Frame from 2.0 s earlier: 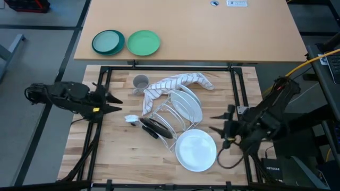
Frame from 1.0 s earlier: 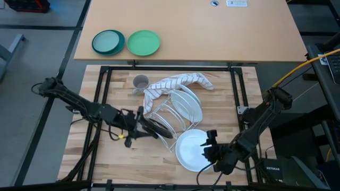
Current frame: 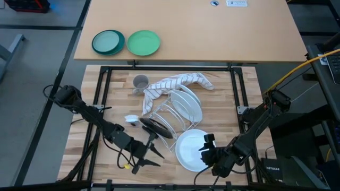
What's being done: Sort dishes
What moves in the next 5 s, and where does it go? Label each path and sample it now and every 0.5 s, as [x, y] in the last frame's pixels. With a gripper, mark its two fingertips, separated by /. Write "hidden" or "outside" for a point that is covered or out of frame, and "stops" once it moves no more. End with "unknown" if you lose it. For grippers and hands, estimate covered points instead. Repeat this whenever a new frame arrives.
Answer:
white plate: [196, 150] [196, 150] [196, 150] [196, 150] [196, 150] [193, 144] [195, 145] [200, 148] [203, 132] [190, 117] [183, 104]
robot's left gripper: [164, 159]/[161, 165] [175, 167]/[172, 173] [180, 163]/[177, 167] [181, 157]/[178, 161] [182, 151]/[179, 155] [181, 156]/[180, 156] [185, 159]/[185, 159] [193, 162]/[193, 162] [202, 151]/[202, 151] [197, 134]/[197, 134] [189, 118]/[189, 118]
robot's right gripper: [201, 158]/[199, 150] [200, 157]/[199, 150] [200, 156]/[198, 149] [199, 156]/[198, 149] [199, 156]/[198, 149] [199, 156]/[198, 148] [199, 155]/[198, 147] [203, 142]/[202, 134] [213, 117]/[214, 109] [234, 96]/[236, 87] [232, 93]/[235, 85]

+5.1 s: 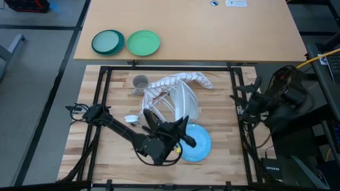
white plate: [182, 102] [180, 98] [179, 95] [179, 94] [180, 97] stops
white wire dish rack: [171, 114] [172, 110] [173, 107] [174, 104] stops
black plate: [155, 124] [155, 120] [156, 116] [157, 112] [158, 110] stops
white plate: [184, 103] [185, 101] [187, 99] stops
white plate: [187, 95] [189, 94] [191, 92] [192, 91] stops
striped white towel: [173, 86] [175, 84] [176, 82] [178, 81] stops
robot's left gripper: [187, 115]/[187, 115] [185, 104]/[185, 104] [185, 95]/[185, 95] [186, 97]/[186, 97] [185, 99]/[186, 99] [185, 100]/[188, 100] [189, 101]/[192, 102] [199, 127]/[202, 130] [191, 155]/[192, 160] [184, 157]/[184, 161] [181, 150]/[180, 157]
robot's right gripper: [231, 95]/[233, 88] [220, 111]/[221, 105] [214, 125]/[214, 118] [213, 126]/[214, 120] [214, 126]/[214, 120] [214, 127]/[214, 120] [214, 127]/[214, 120] [215, 130]/[214, 124] [213, 143]/[211, 137] [211, 153]/[209, 146] [209, 152]/[208, 145]

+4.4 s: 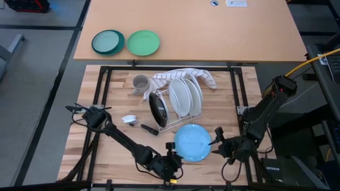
blue plate: [193, 143] [193, 143] [193, 143] [193, 143] [194, 140] [194, 141] [194, 145] [188, 139] [188, 124] [186, 99] [179, 94]
robot's left gripper: [184, 157]/[184, 162] [181, 150]/[181, 156] [181, 149]/[178, 155] [182, 144]/[179, 149] [183, 148]/[183, 148] [189, 156]/[189, 156] [193, 160]/[193, 160] [189, 150]/[189, 150] [190, 135]/[190, 135] [186, 106]/[186, 106] [177, 92]/[177, 92]
robot's right gripper: [211, 151]/[209, 145] [210, 152]/[208, 146] [209, 152]/[207, 146] [208, 151]/[207, 145] [207, 154]/[205, 147] [207, 157]/[204, 150] [216, 148]/[214, 141] [225, 125]/[223, 118] [216, 130]/[215, 124] [214, 146]/[211, 140] [215, 147]/[212, 141]

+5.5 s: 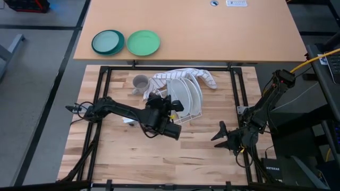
blue plate: [169, 95] [169, 102] stops
robot's left gripper: [170, 93]/[170, 93] [169, 100]/[169, 100] [166, 101]/[169, 101] [160, 102]/[165, 102] [154, 97]/[158, 99] [140, 86]/[145, 90] [125, 89]/[129, 91] [131, 99]/[134, 101] [140, 105]/[142, 108] [135, 105]/[136, 108] [131, 96]/[132, 100]
robot's right gripper: [214, 146]/[211, 141] [214, 146]/[211, 141] [215, 147]/[212, 142] [215, 147]/[212, 142] [218, 147]/[215, 140] [233, 119]/[232, 111] [226, 120]/[225, 113] [219, 123]/[219, 116] [218, 121]/[218, 114] stops

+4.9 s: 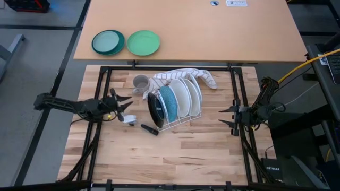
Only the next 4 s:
robot's left gripper: [132, 98]/[134, 102] [127, 92]/[128, 96] stops

